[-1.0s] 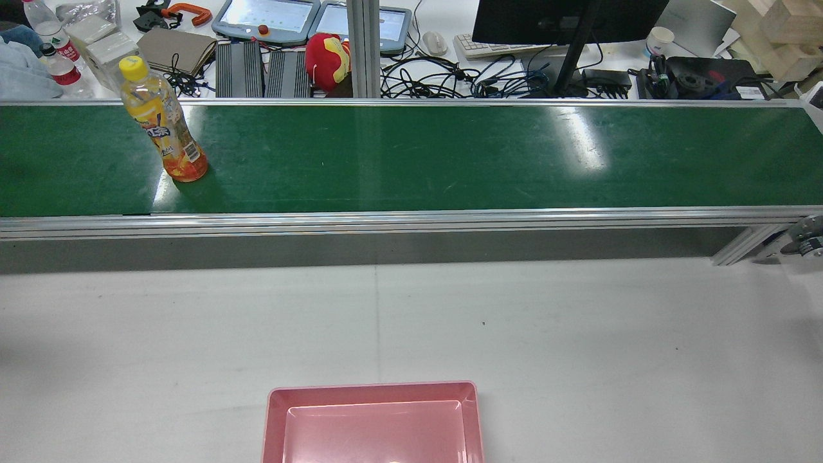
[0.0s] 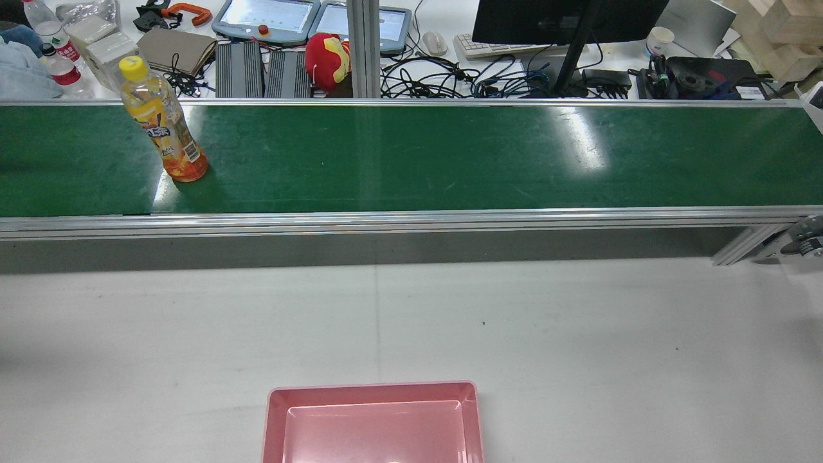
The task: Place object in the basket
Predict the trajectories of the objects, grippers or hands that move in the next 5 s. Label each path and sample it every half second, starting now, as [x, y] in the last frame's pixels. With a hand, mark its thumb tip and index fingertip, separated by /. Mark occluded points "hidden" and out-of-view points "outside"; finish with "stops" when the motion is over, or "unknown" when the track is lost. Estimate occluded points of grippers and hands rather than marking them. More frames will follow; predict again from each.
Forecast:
orange drink bottle with yellow cap: [163, 121] [163, 121] [163, 121] [163, 121] [163, 121] [165, 120] [179, 133] [215, 170] [251, 207] [301, 293] [346, 415]
five-fingered robot hand: outside outside outside [114, 157]/[114, 37] [151, 156]/[151, 39] [171, 121]/[178, 47] [192, 99]/[207, 74] [236, 136]/[249, 124] [280, 174]/[291, 173] [341, 270]/[347, 267] [397, 420]/[400, 408]

